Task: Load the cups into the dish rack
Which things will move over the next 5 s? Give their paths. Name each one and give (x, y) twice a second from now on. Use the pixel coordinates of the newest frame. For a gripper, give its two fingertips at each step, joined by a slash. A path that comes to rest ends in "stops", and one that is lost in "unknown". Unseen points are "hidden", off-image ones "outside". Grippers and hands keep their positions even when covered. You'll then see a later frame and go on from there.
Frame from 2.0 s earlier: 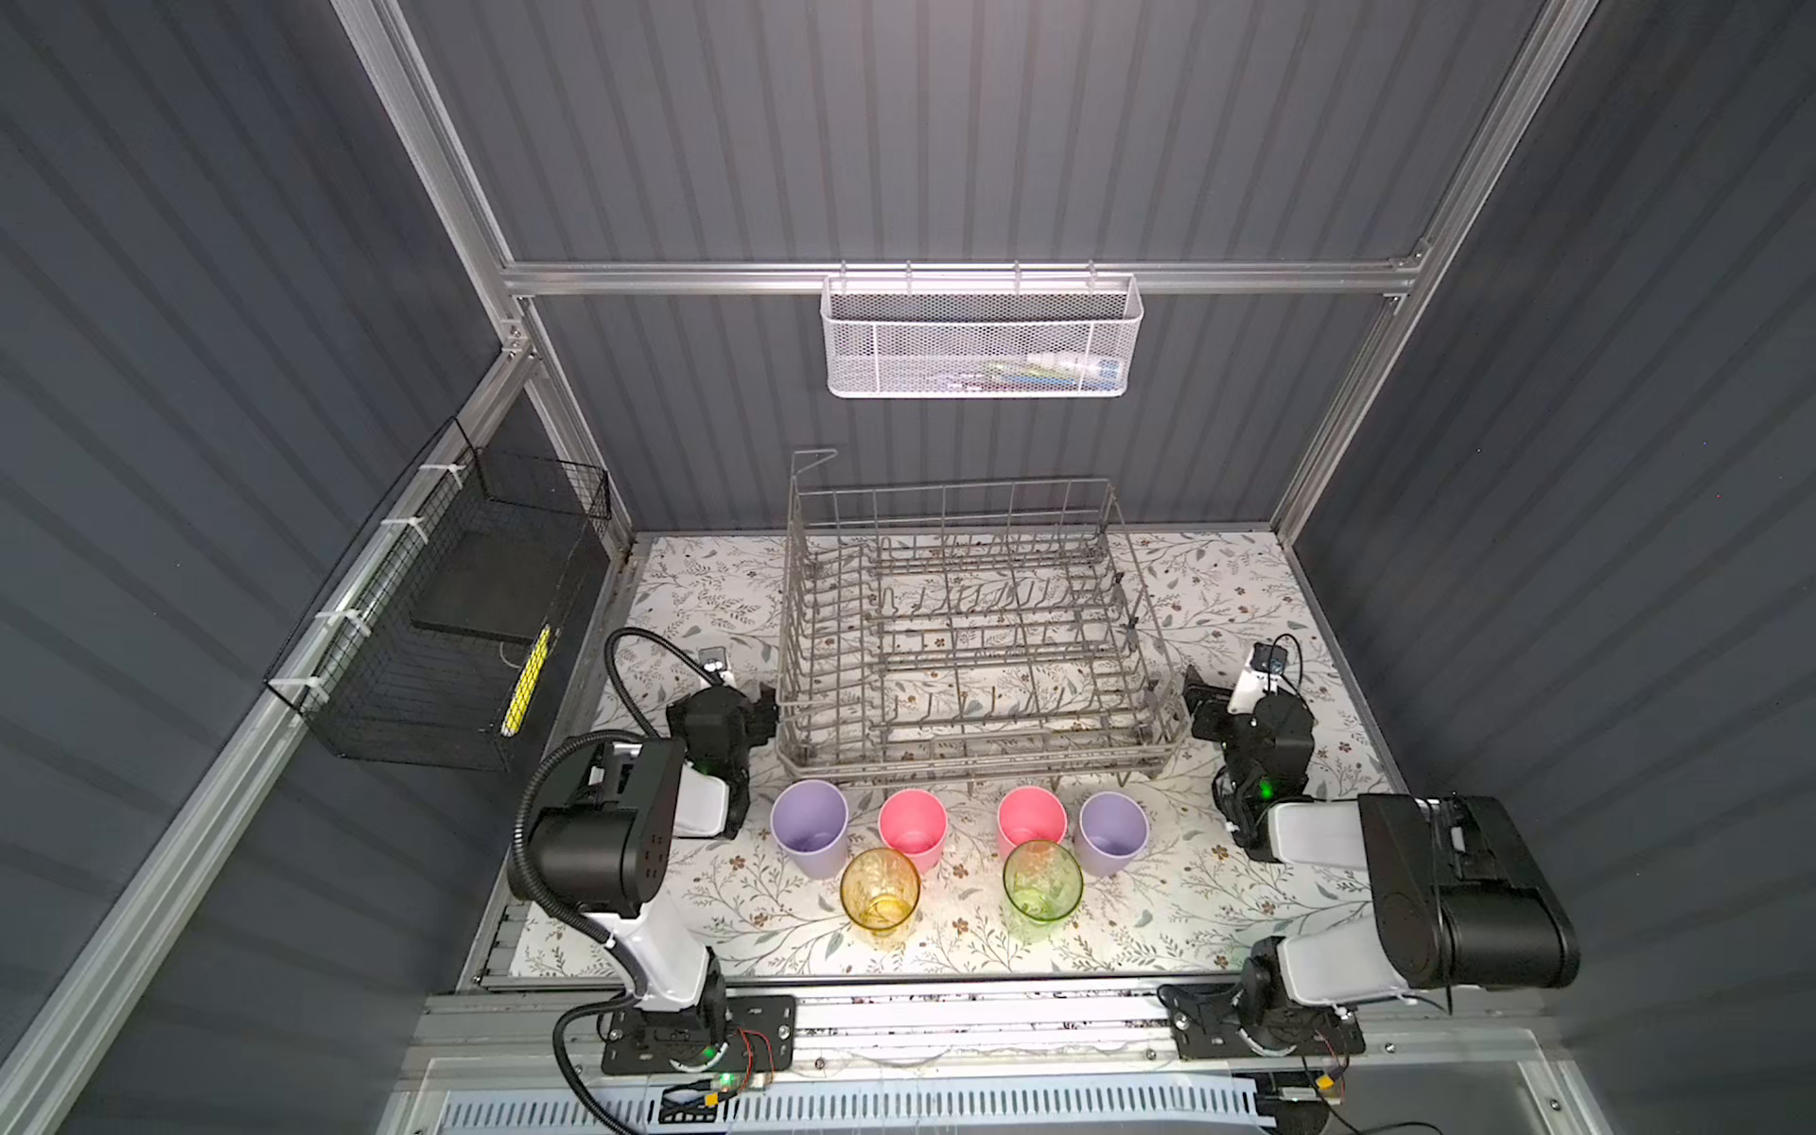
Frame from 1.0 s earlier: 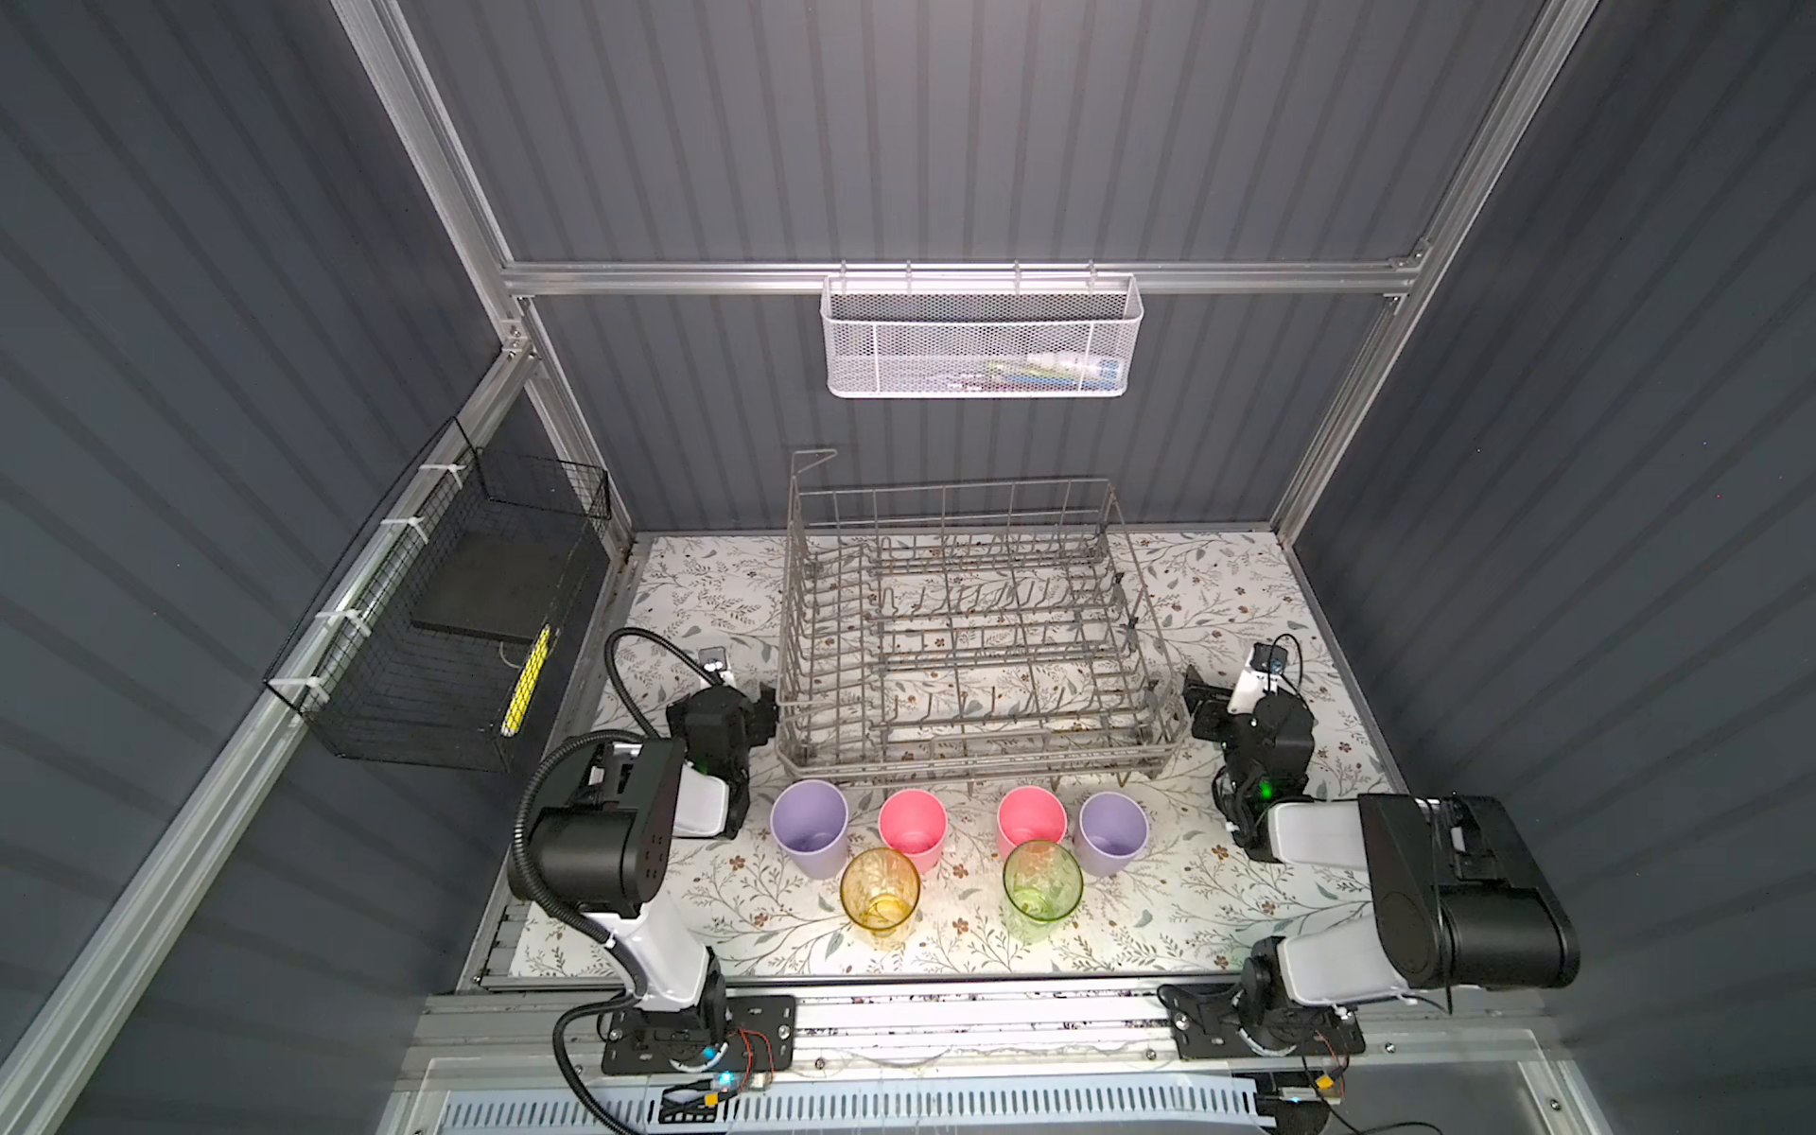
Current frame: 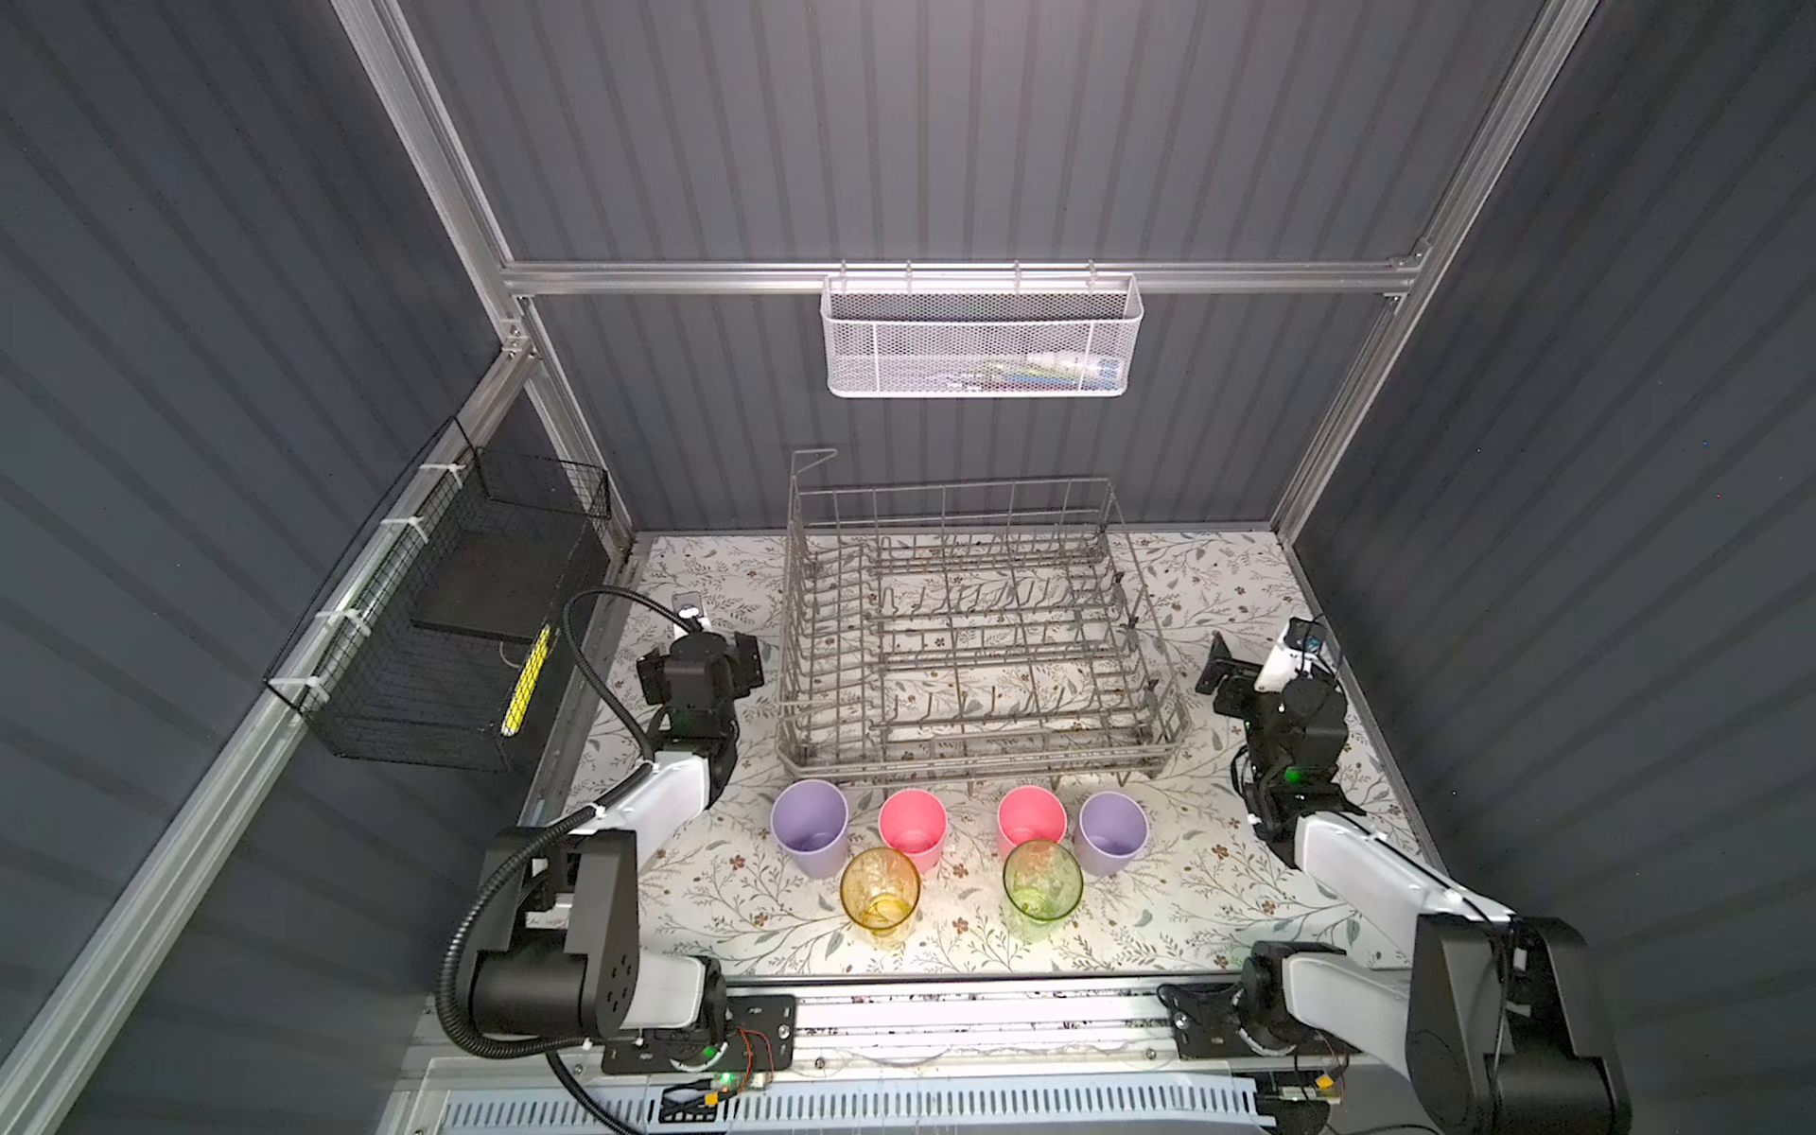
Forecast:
robot's left gripper: (662, 651)/(734, 638) (647, 605)/(725, 588) (633, 581)/(718, 560) (649, 744)/(724, 719) (644, 804)/(714, 767) (621, 826)/(681, 787) (618, 830)/(666, 795) (634, 819)/(653, 806) (639, 814)/(642, 813) (646, 775)/(648, 773) (643, 703)/(646, 701)
robot's right gripper: (1219, 639)/(1292, 653) (1229, 618)/(1307, 632) (1192, 611)/(1270, 617) (1177, 621)/(1251, 625) (1178, 629)/(1250, 632) (1173, 640)/(1245, 643) stops

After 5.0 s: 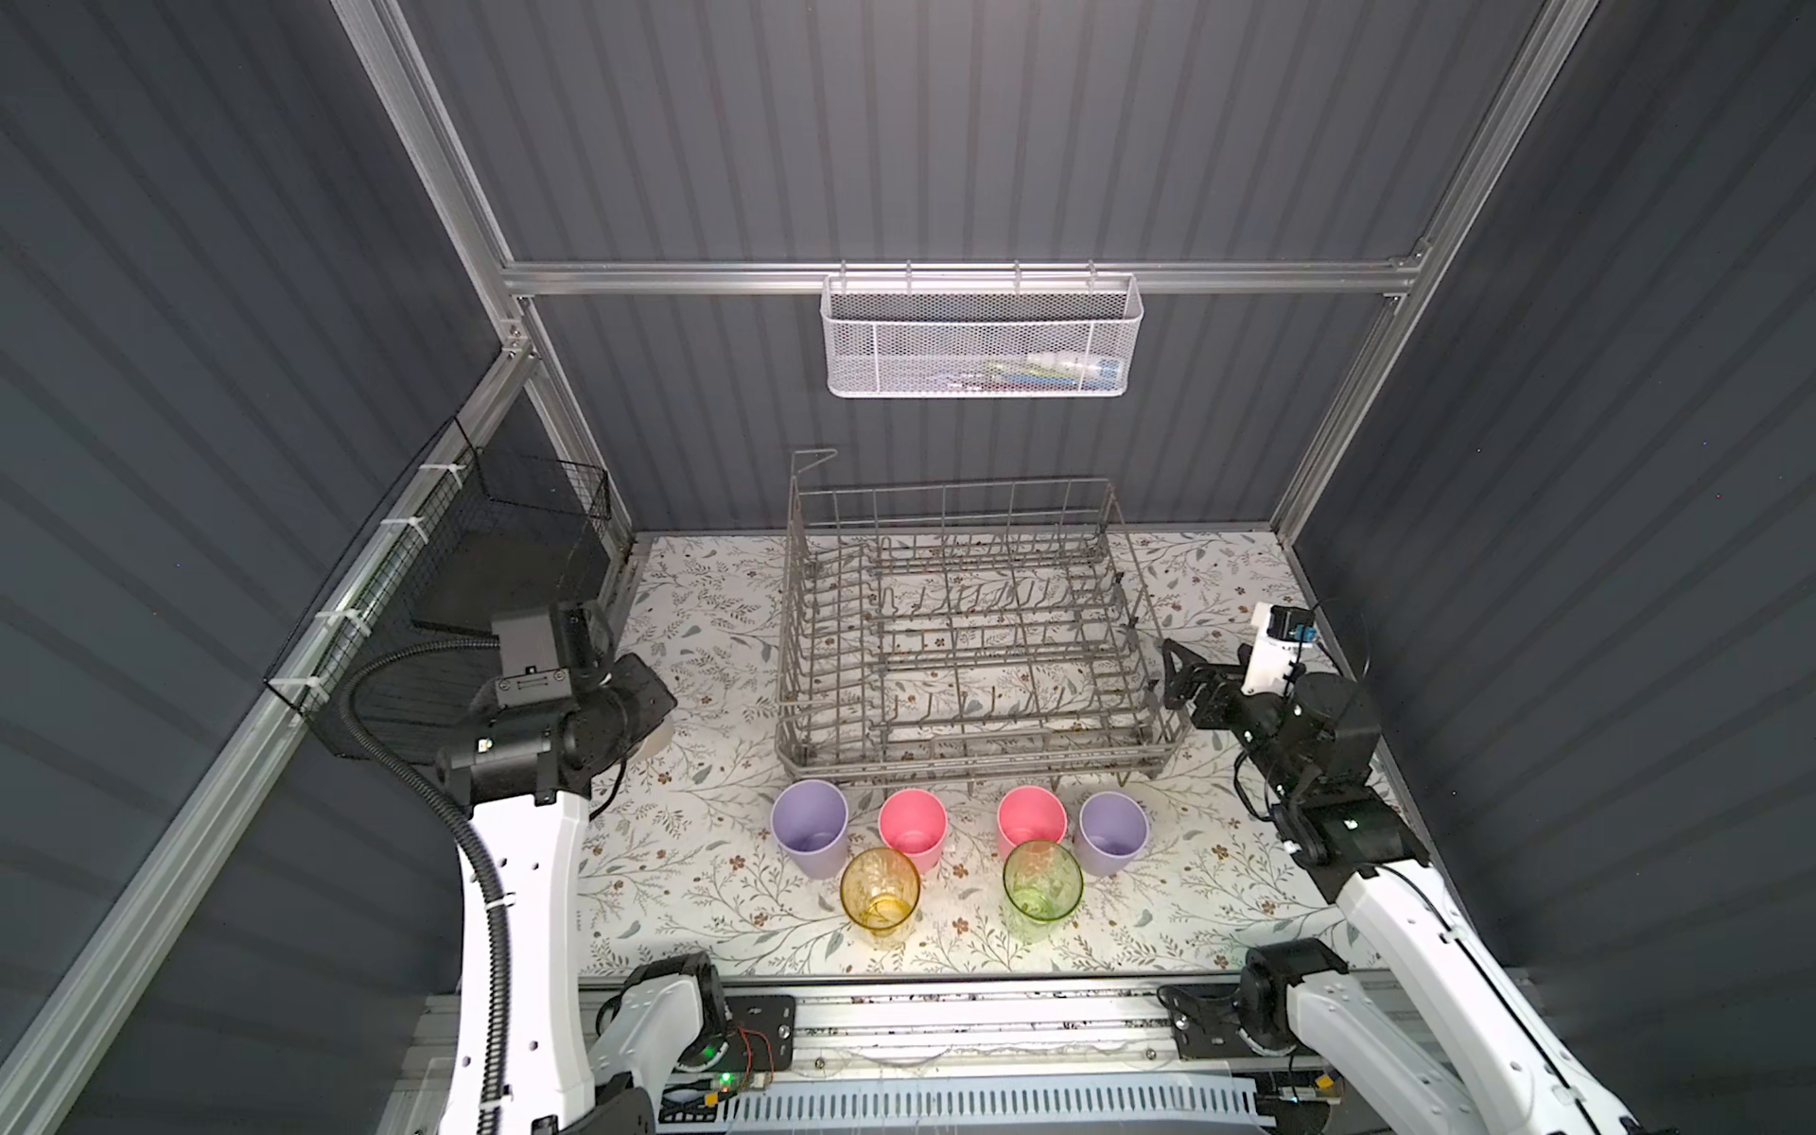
beige cup: hidden (675, 585) (846, 514) (982, 545) (1030, 565) (1041, 576) (1043, 578) (1046, 582) (1047, 586) (1049, 589) (1066, 590)
robot's left gripper: (643, 703)/(646, 701) (665, 571)/(667, 569) (830, 500)/(832, 499) (969, 538)/(970, 538) (1015, 563)/(1016, 563) (1024, 577)/(1025, 577) (1030, 580)/(1031, 580) (1030, 584)/(1030, 584) (1020, 592)/(1033, 597) (1010, 584)/(1025, 592) (1002, 580)/(1019, 586)
robot's right gripper: (1167, 644)/(1236, 647) (1154, 633)/(1216, 634) (1109, 589)/(1140, 586) (1073, 585)/(1078, 590) (1062, 583)/(1059, 591) (1061, 577)/(1052, 587) (1059, 576)/(1049, 585) (1060, 578)/(1050, 586) (1061, 582)/(1050, 587) (1067, 583)/(1056, 588) (1076, 587)/(1069, 592)

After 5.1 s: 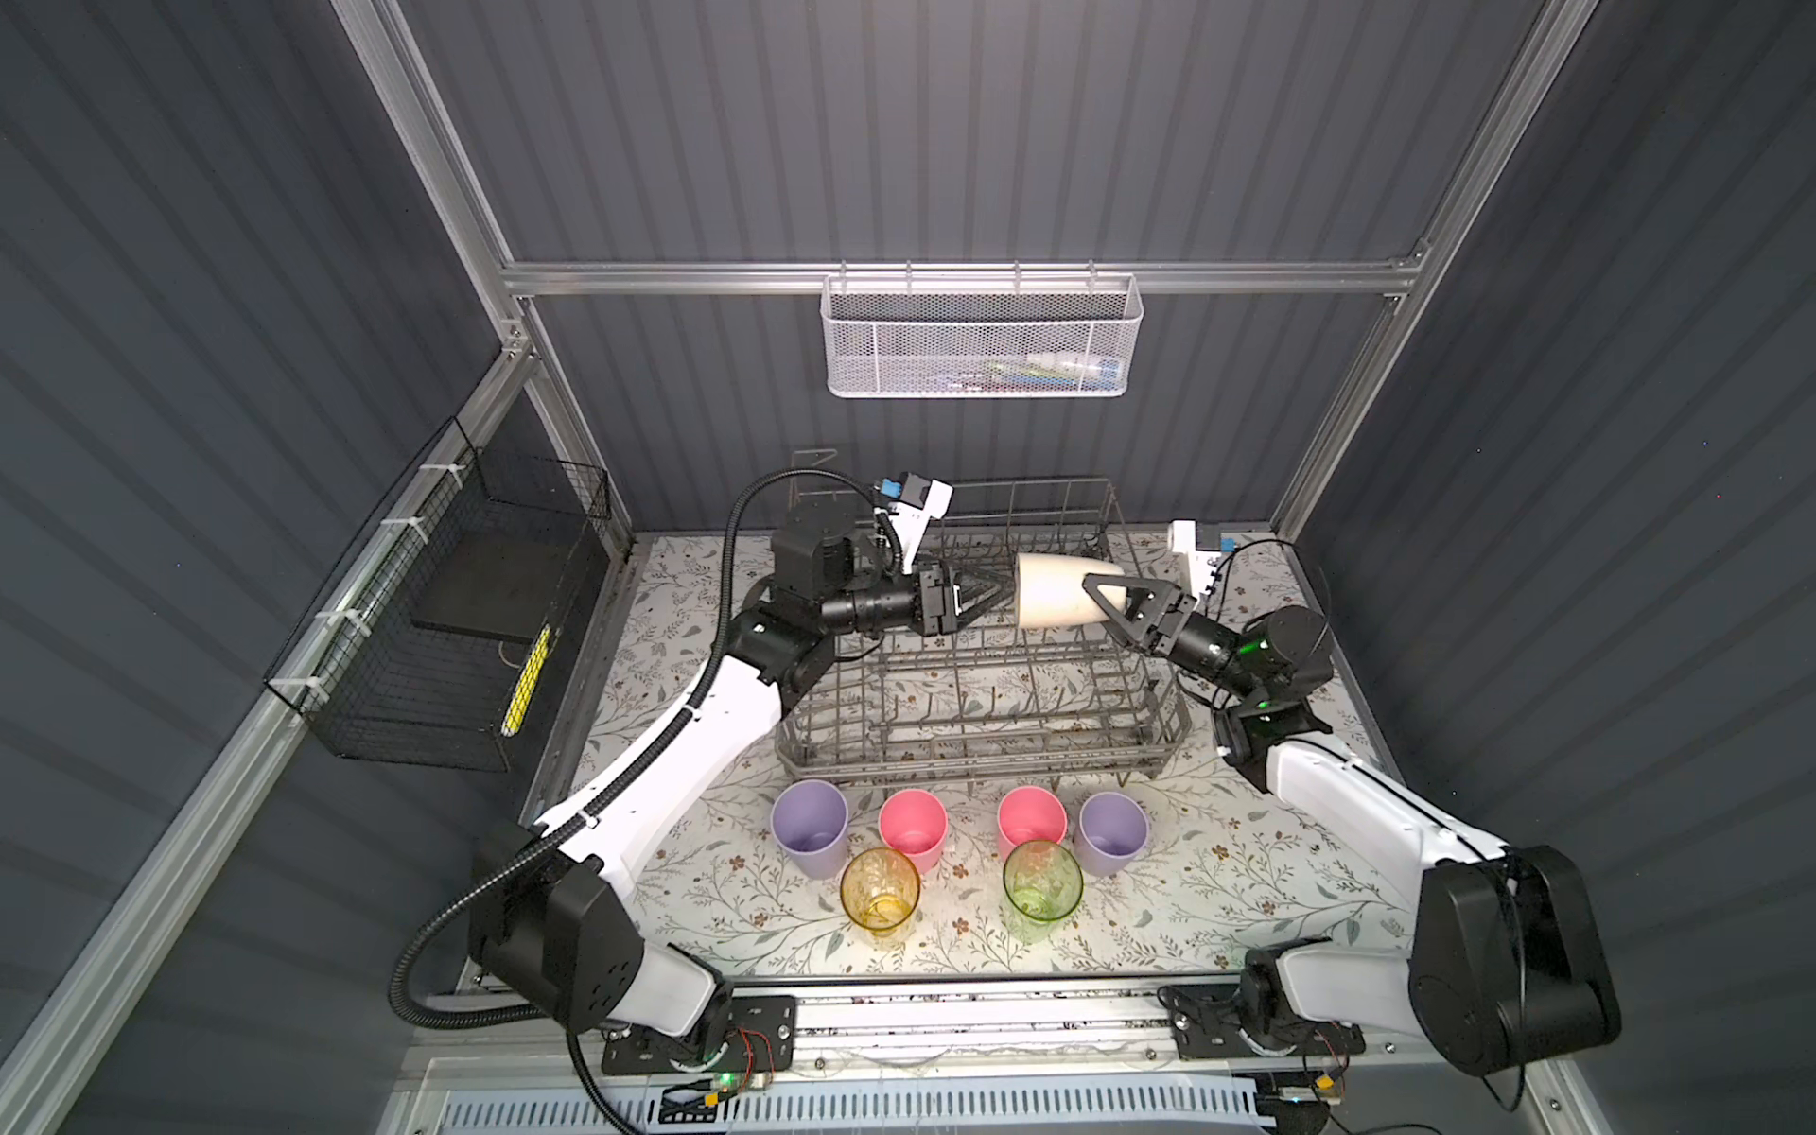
beige cup: (1070, 590) (1101, 576) (1103, 600) (1098, 619) (1087, 633) stops
robot's left gripper: (991, 575)/(1009, 581) (915, 555)/(937, 566) (908, 593)/(932, 603) (906, 607)/(929, 616) (904, 609)/(927, 618) (905, 612)/(927, 621) (903, 613)/(926, 621) (896, 625)/(919, 634) (846, 679)/(875, 685) (779, 774)/(813, 771) (761, 841)/(795, 830)
robot's right gripper: (1084, 584)/(1078, 589) (1111, 564)/(1133, 571) (1105, 586)/(1149, 587) (1088, 588)/(1131, 584) (1070, 610)/(1112, 605) (1069, 620)/(1110, 614) (1063, 621)/(1117, 614) (1081, 588)/(1146, 581) (1124, 587)/(1197, 581) (1119, 623)/(1191, 617) (1105, 619)/(1174, 613)

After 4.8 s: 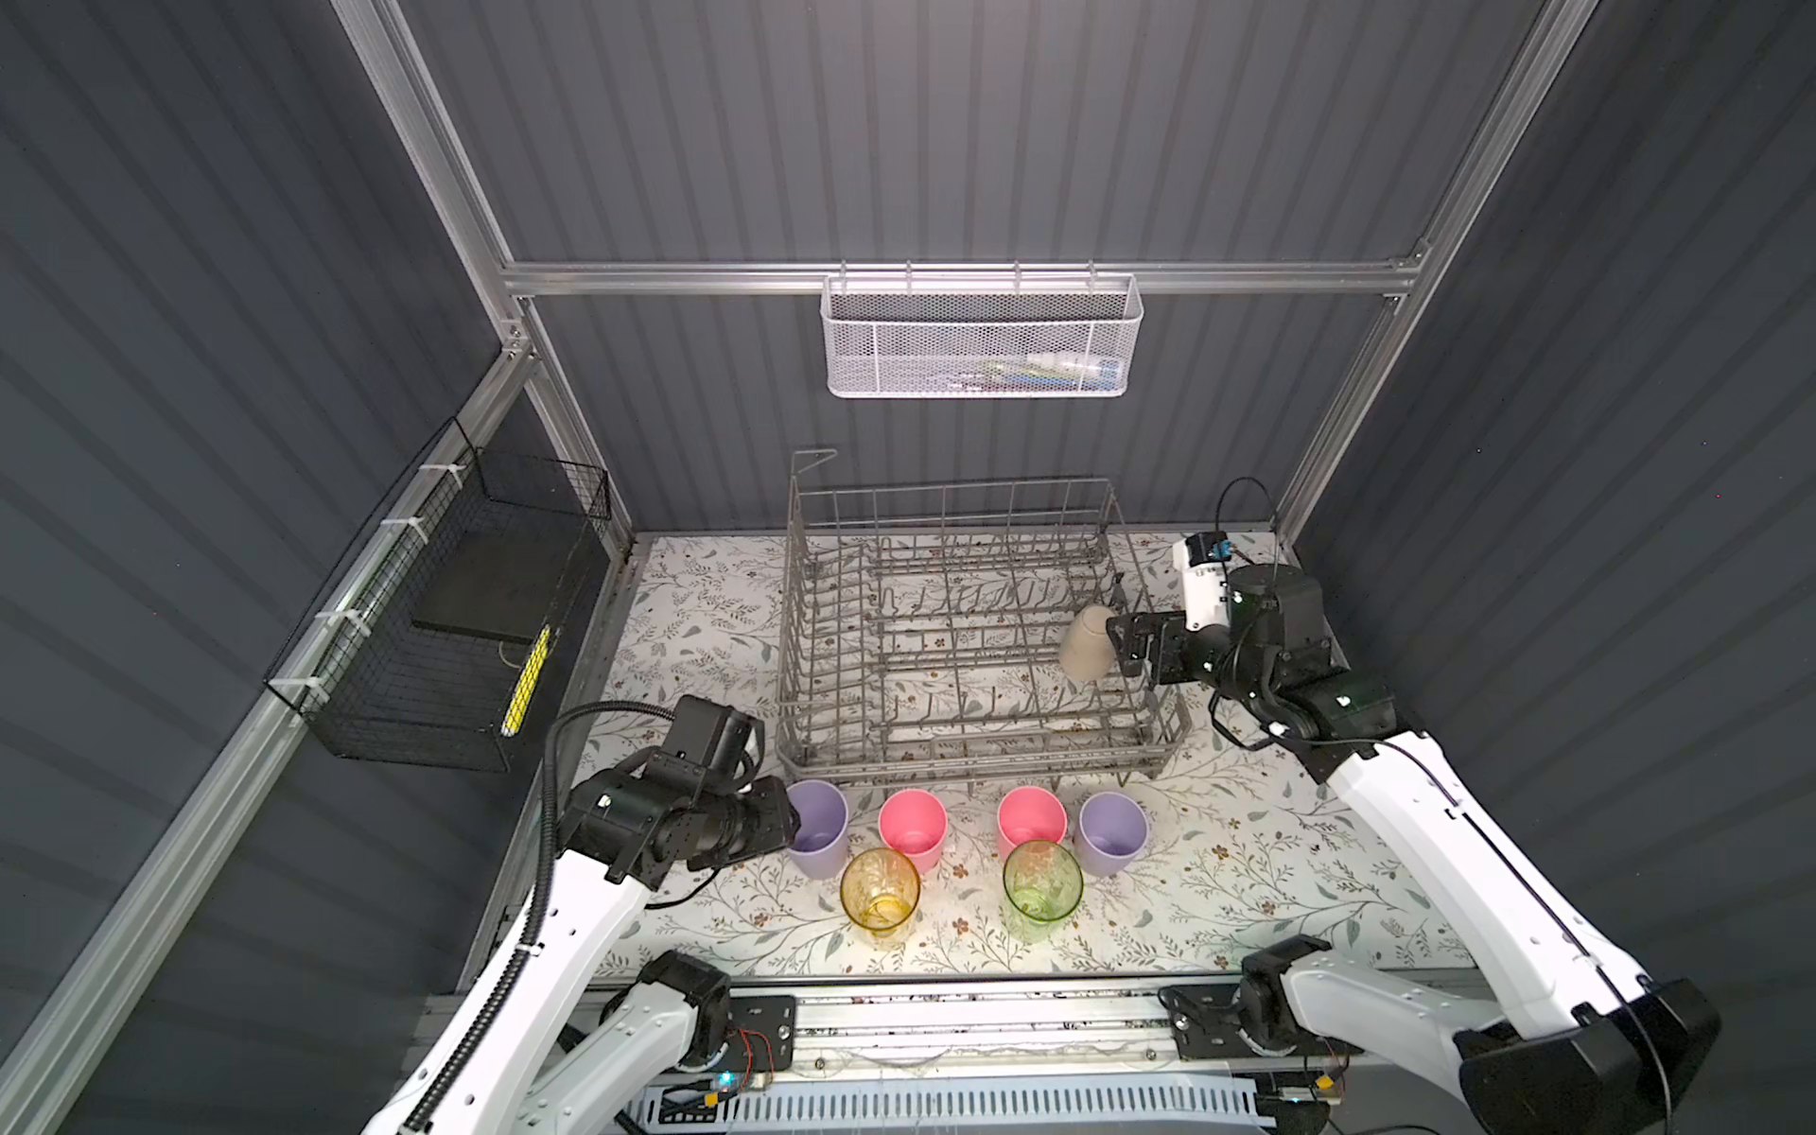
large purple cup: (812, 826) (812, 828) (800, 820) (769, 758) (877, 610) (939, 583) (1002, 556) (1017, 568) (1033, 579) stops
robot's left gripper: (762, 832)/(797, 822) (768, 847)/(788, 839) (757, 832)/(760, 831) (720, 761)/(723, 761) (828, 609)/(831, 609) (942, 567)/(943, 567) (957, 559)/(957, 559) (982, 574)/(983, 573) (992, 583)/(992, 583) stops
robot's right gripper: (1109, 624)/(1179, 617) (1097, 620)/(1164, 614) (1090, 623)/(1156, 618) (1080, 619)/(1142, 614) (1069, 606)/(1113, 601) (1080, 606)/(1096, 608) (1068, 586)/(1072, 594) (1058, 581)/(1058, 589) (1057, 570)/(1052, 577) stops

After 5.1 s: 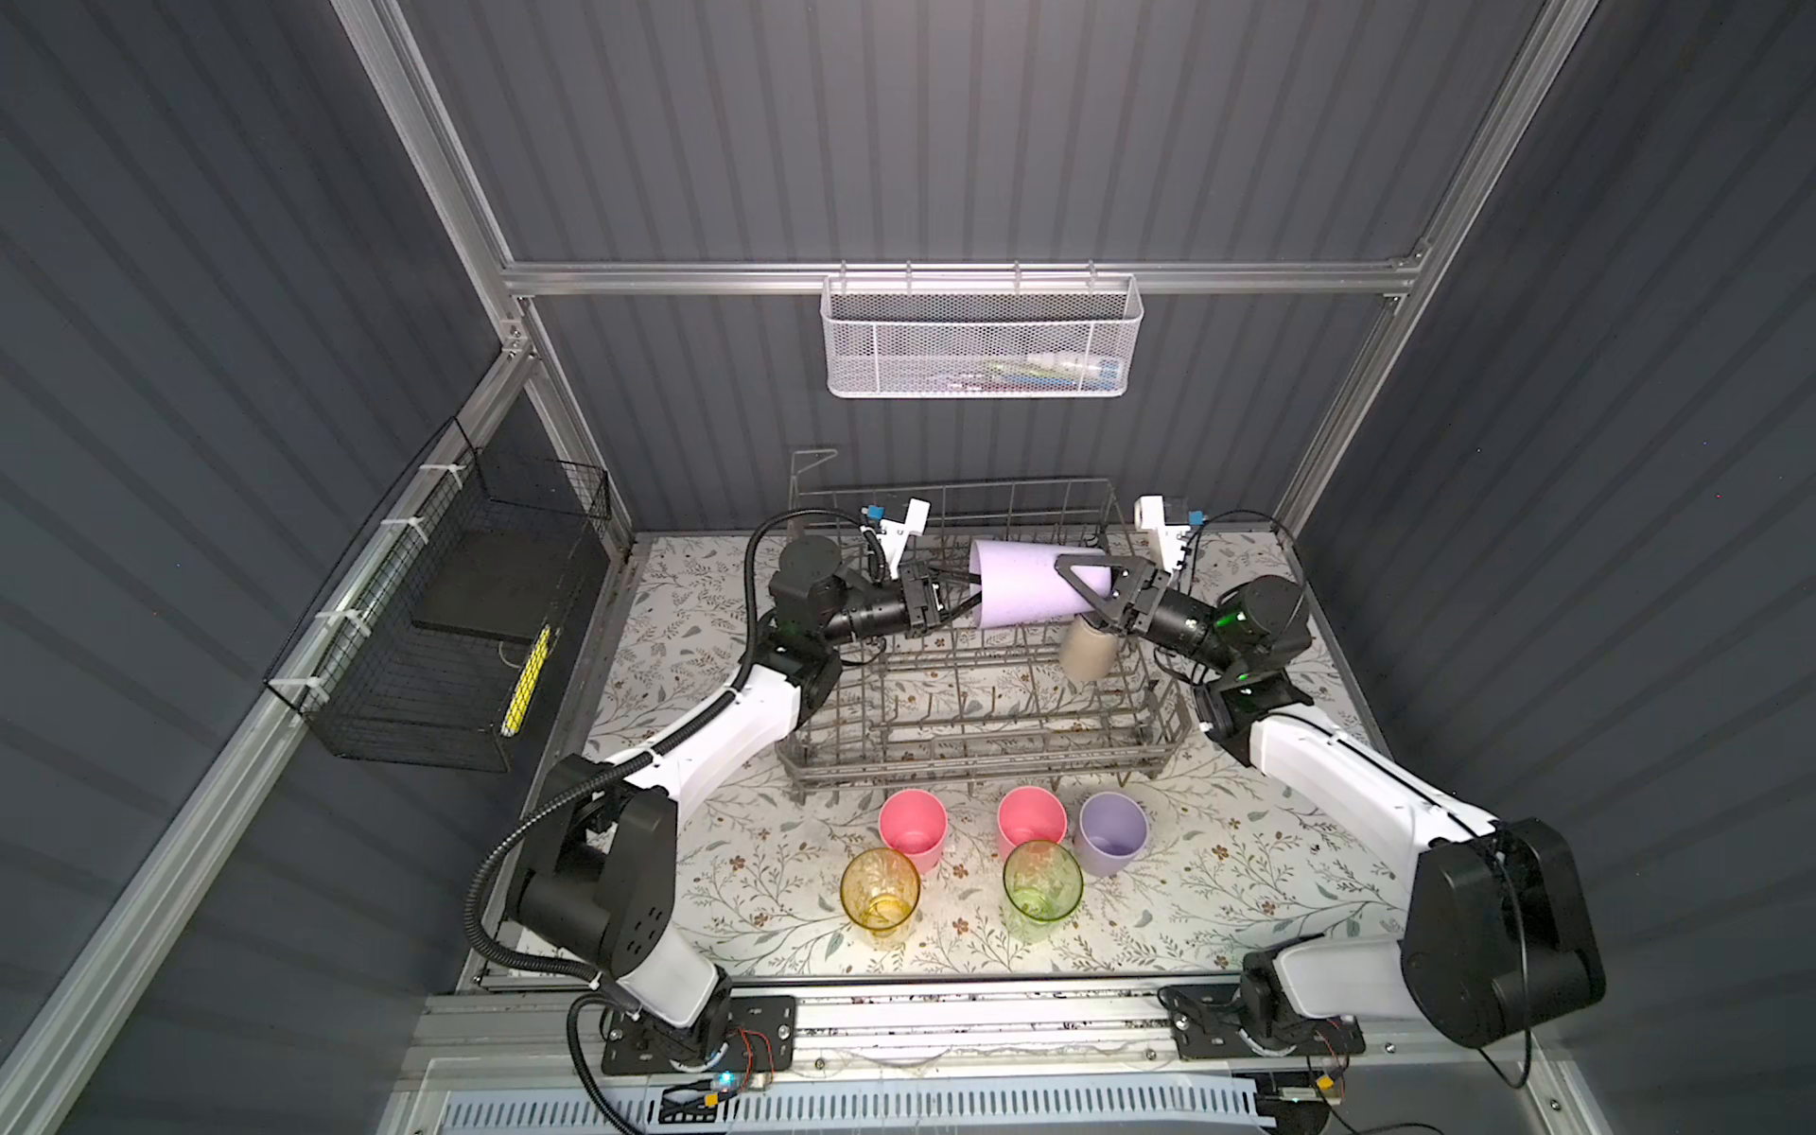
large purple cup: (1039, 582) (1047, 582) (1093, 582) (1121, 658) (1126, 684) (1119, 695) (1112, 705) stops
robot's left gripper: (996, 585)/(997, 585) (984, 580)/(990, 574) (930, 565)/(939, 560) (896, 598)/(916, 596) (886, 609)/(910, 608) (884, 615)/(909, 614) (884, 615)/(909, 615) (884, 620)/(909, 619) stops
robot's right gripper: (1054, 567)/(1046, 574) (1066, 564)/(1058, 569) (1109, 561)/(1122, 569) (1131, 626)/(1176, 628) (1126, 653)/(1175, 651) (1110, 656)/(1158, 653) (1098, 679)/(1145, 673) (1089, 687)/(1136, 681) (1086, 689)/(1137, 682) (1084, 696)/(1146, 689) (1111, 666)/(1182, 662)

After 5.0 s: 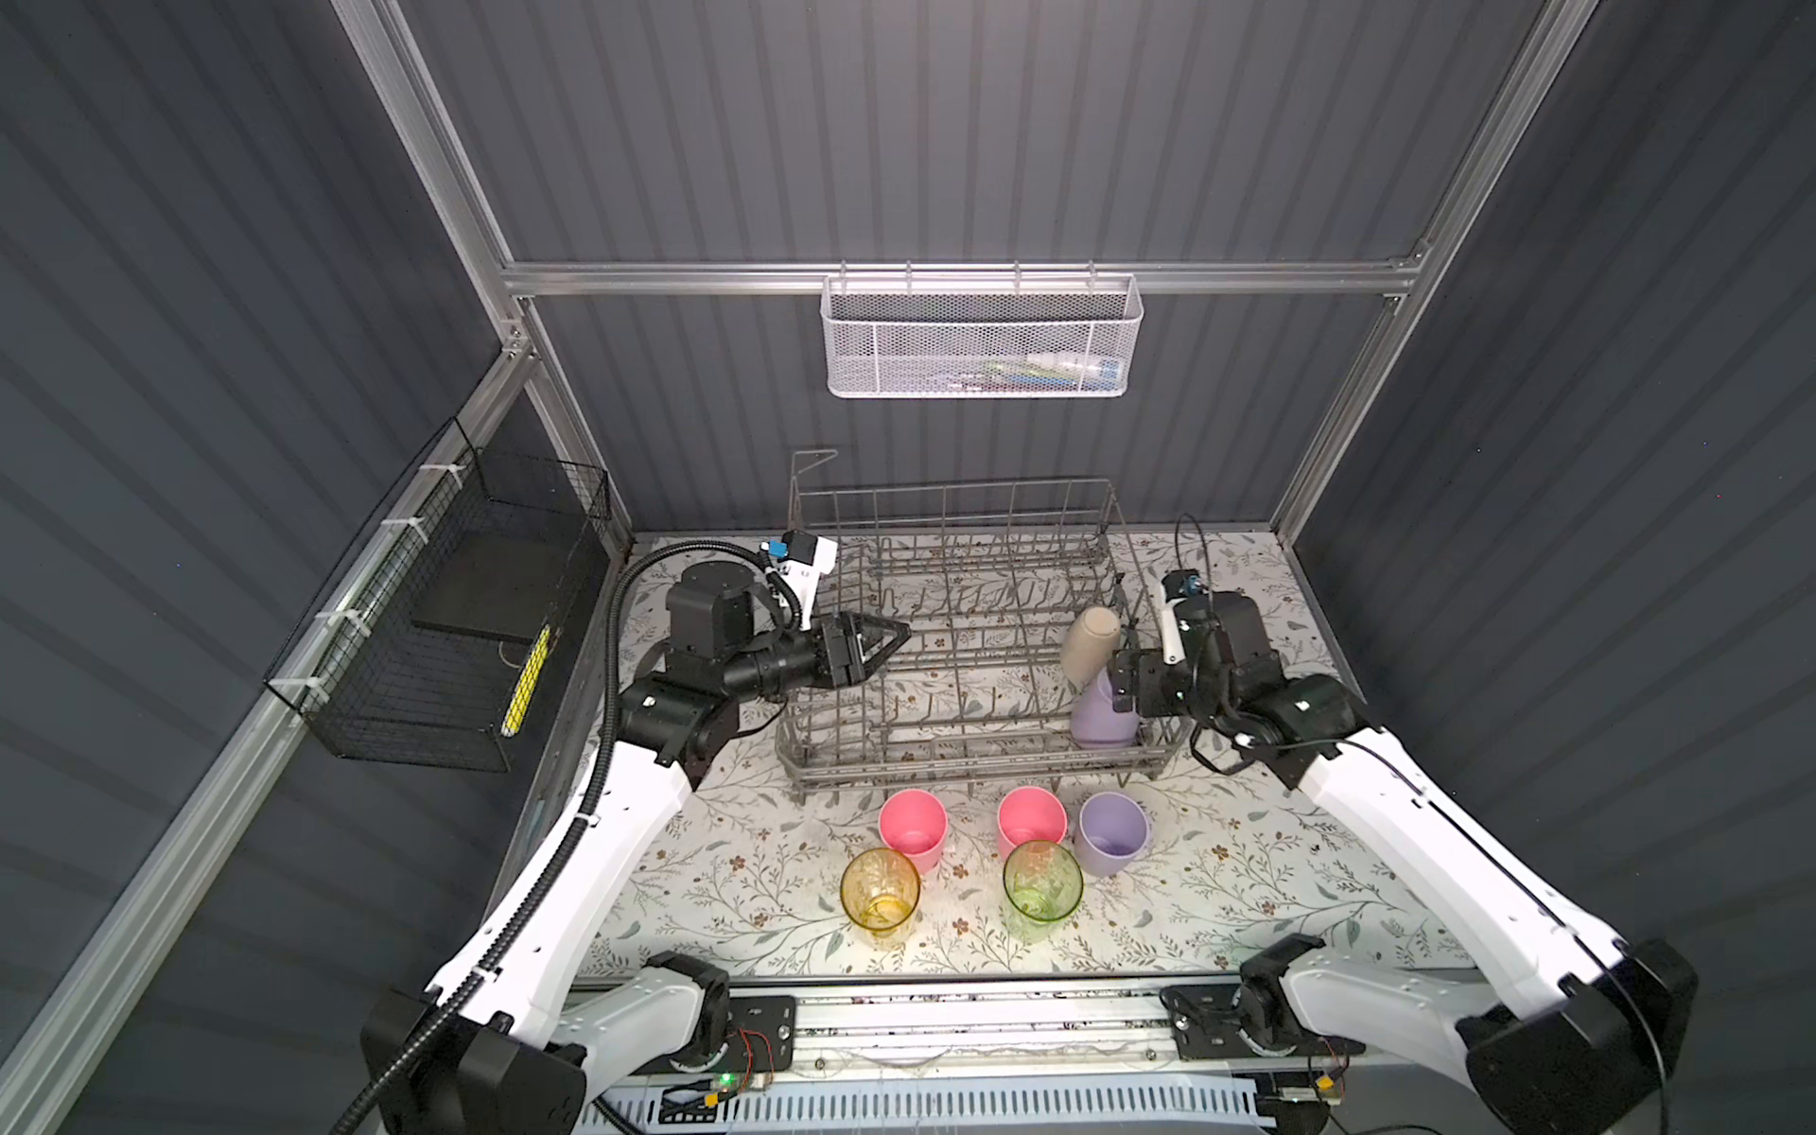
yellow transparent cup: (880, 894) (880, 894) (880, 894) (880, 894) (880, 894) (872, 887) (859, 875) (858, 841) (904, 720) (950, 602) (998, 577)
robot's left gripper: (881, 631)/(906, 630) (844, 701)/(875, 699) (817, 843)/(848, 836) (816, 874)/(846, 865) (835, 873)/(866, 867) (833, 872)/(857, 867) (835, 872)/(836, 872) (803, 850)/(805, 850) (828, 719)/(829, 719) (905, 601)/(906, 600) (946, 582)/(947, 582)
robot's right gripper: (1111, 666)/(1182, 662) (1128, 643)/(1202, 639) (1104, 644)/(1174, 639) (1096, 652)/(1165, 647) (1088, 655)/(1156, 650) (1082, 654)/(1150, 648) (1076, 655)/(1144, 650) (1074, 655)/(1140, 650) (1058, 645)/(1115, 640) (1089, 629)/(1109, 630) (1070, 609)/(1075, 617)

